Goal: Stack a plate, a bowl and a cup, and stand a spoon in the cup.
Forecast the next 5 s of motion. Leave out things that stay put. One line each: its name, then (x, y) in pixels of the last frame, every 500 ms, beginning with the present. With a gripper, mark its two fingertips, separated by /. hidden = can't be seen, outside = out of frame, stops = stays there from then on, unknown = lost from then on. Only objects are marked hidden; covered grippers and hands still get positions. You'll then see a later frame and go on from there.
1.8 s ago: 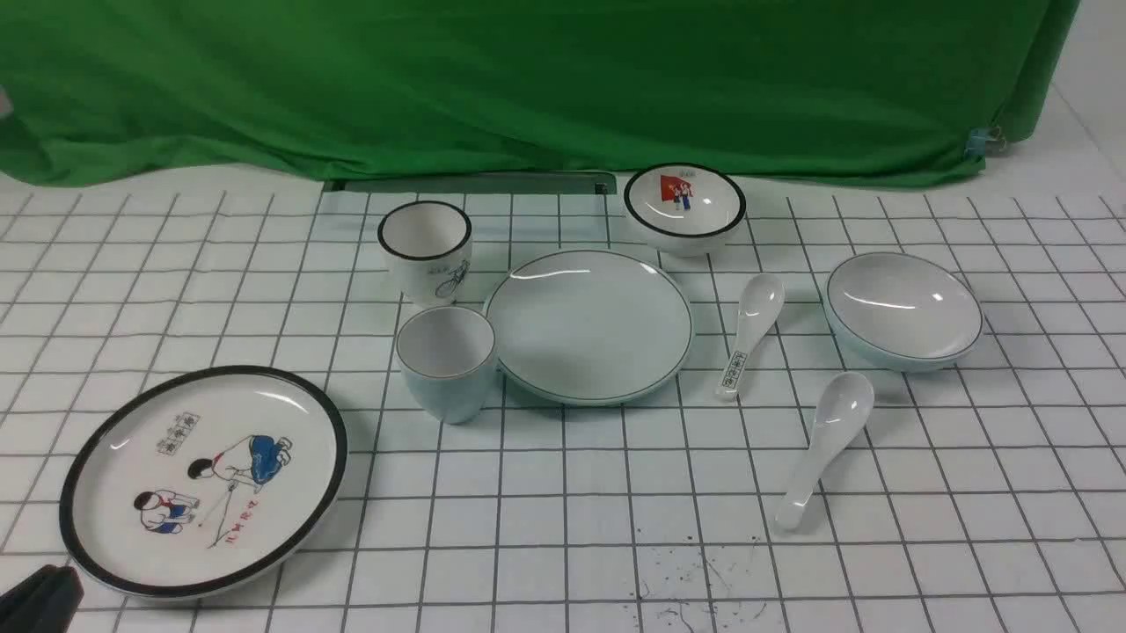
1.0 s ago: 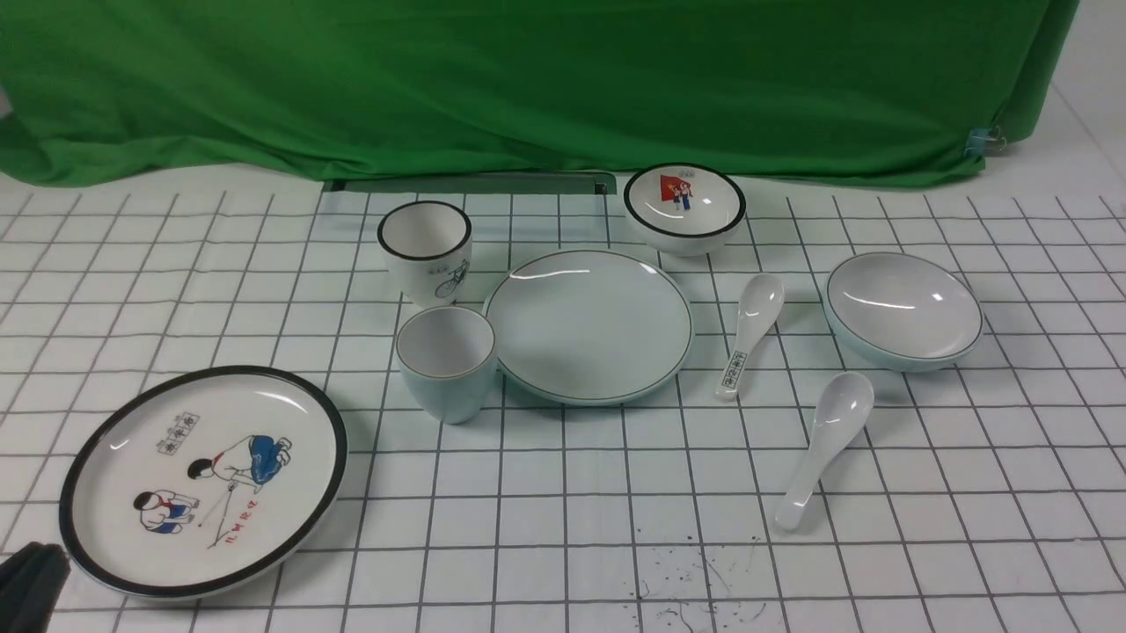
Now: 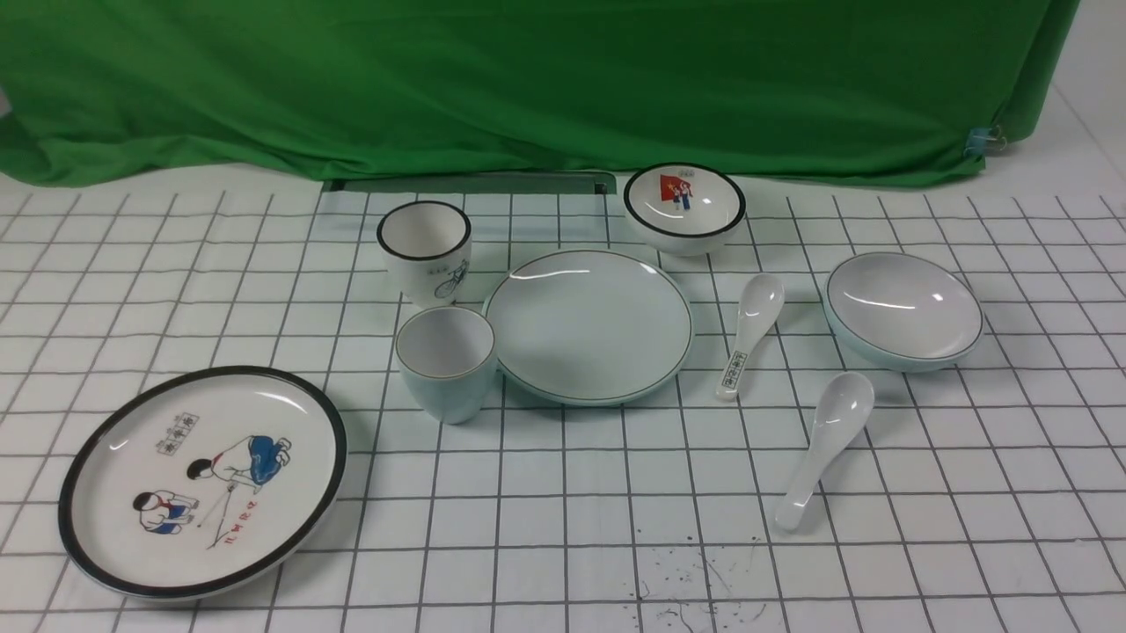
pale blue bowl: (903, 311) (903, 311) (903, 311) (903, 311) (896, 295) (637, 300) (585, 298) stops
pale blue cup: (445, 362) (445, 362) (445, 362) (445, 362) (445, 362) (445, 362) (445, 362) (445, 362) (450, 361) (456, 359) (568, 215)
robot's left gripper: outside outside (285, 481)/(285, 481) (297, 486)/(297, 486) (297, 480)/(297, 480) (306, 504)/(306, 504) (316, 489)/(316, 489) (340, 374)/(375, 378) (388, 333)/(443, 347) (422, 335)/(425, 335) (533, 202)/(536, 203)
robot's right gripper: outside outside (1029, 306)/(1095, 297) (938, 283)/(993, 278) (958, 280)/(966, 279) (677, 243)/(685, 242) (643, 276)/(652, 275) (655, 214)/(696, 202) (783, 176)/(828, 158) (832, 365)/(876, 345) (827, 366)/(870, 343)

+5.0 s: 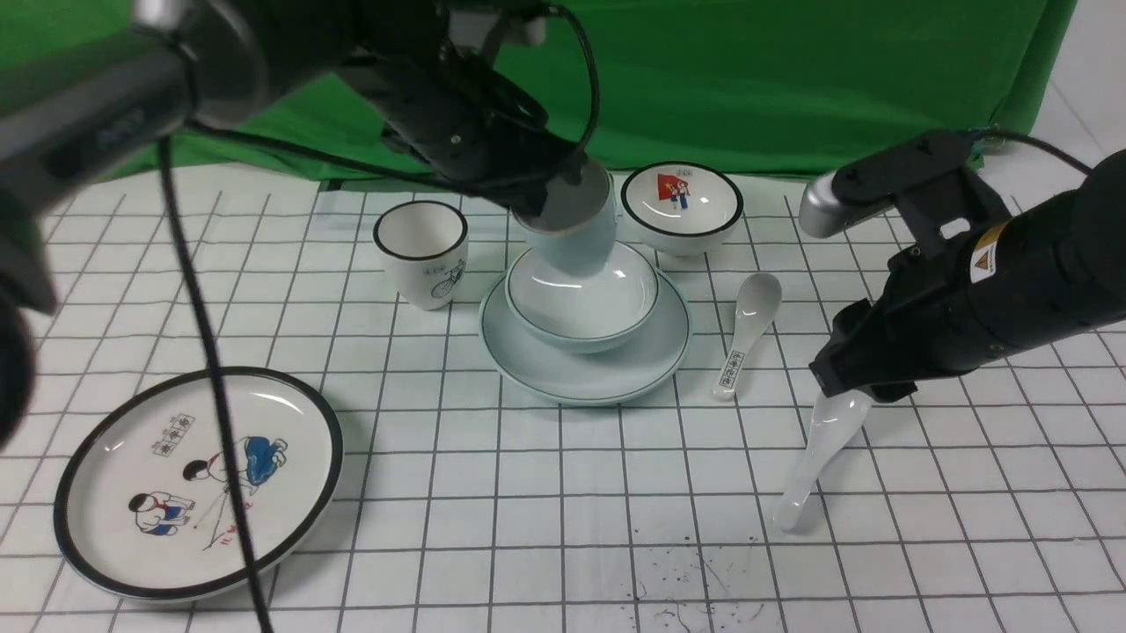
pale blue cup: (568, 215) (569, 263) (577, 278) stops
plain white spoon: (825, 447) (825, 447) (825, 447) (825, 447) (785, 394) (718, 307) (651, 220) (606, 198) (574, 220) (563, 226) (563, 225)
robot's left gripper: (533, 202)/(536, 203) (541, 259)/(544, 259) (517, 244)/(564, 254) (440, 91)/(469, 99) (206, 378)/(218, 385) (226, 459)/(237, 467) (239, 401)/(253, 410) (260, 374)/(274, 382) (260, 367)/(275, 375) (224, 298)/(236, 304) (126, 332)/(126, 332)
robot's right gripper: (827, 366)/(870, 343) (823, 361)/(865, 339) (817, 378)/(858, 355) (854, 459)/(856, 439) (839, 487)/(820, 434) (785, 470)/(779, 456) (678, 314)/(684, 306) (543, 163)/(551, 160) (536, 210)/(558, 203) (736, 143)/(737, 142) (1025, 376)/(1026, 375)

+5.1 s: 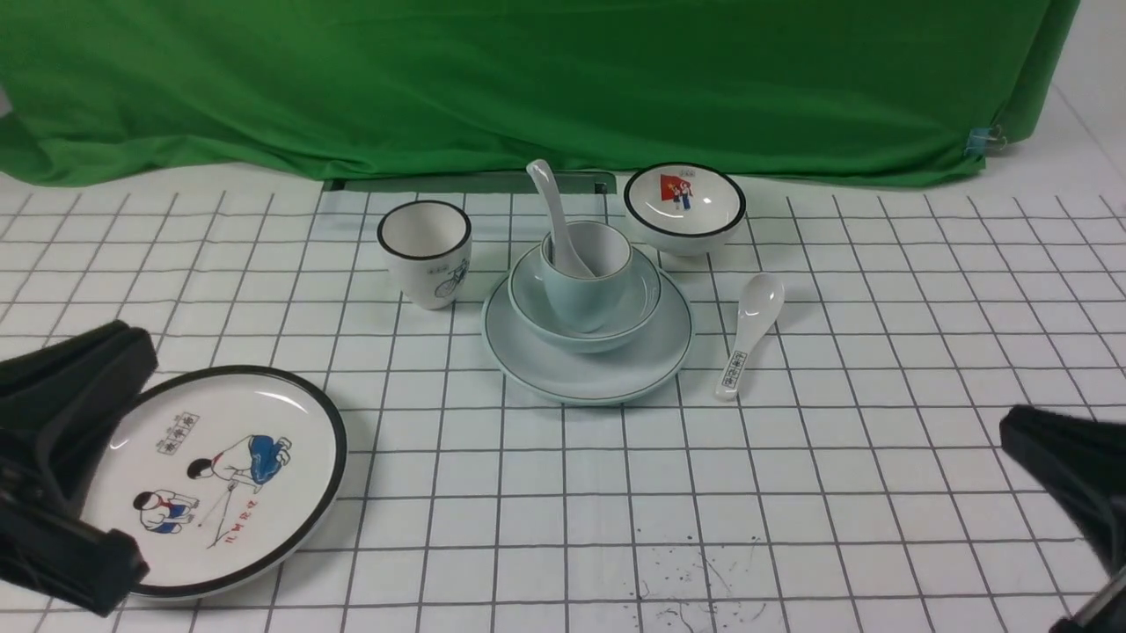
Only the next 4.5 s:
robot's left gripper: (137, 349)/(137, 349) (151, 380)/(151, 380) (155, 390)/(155, 390) (155, 392)/(155, 392) (106, 414)/(106, 414) (48, 582)/(48, 582) (64, 585)/(64, 585) stops
robot's right gripper: (1013, 436)/(1015, 435) outside outside outside outside outside outside stops

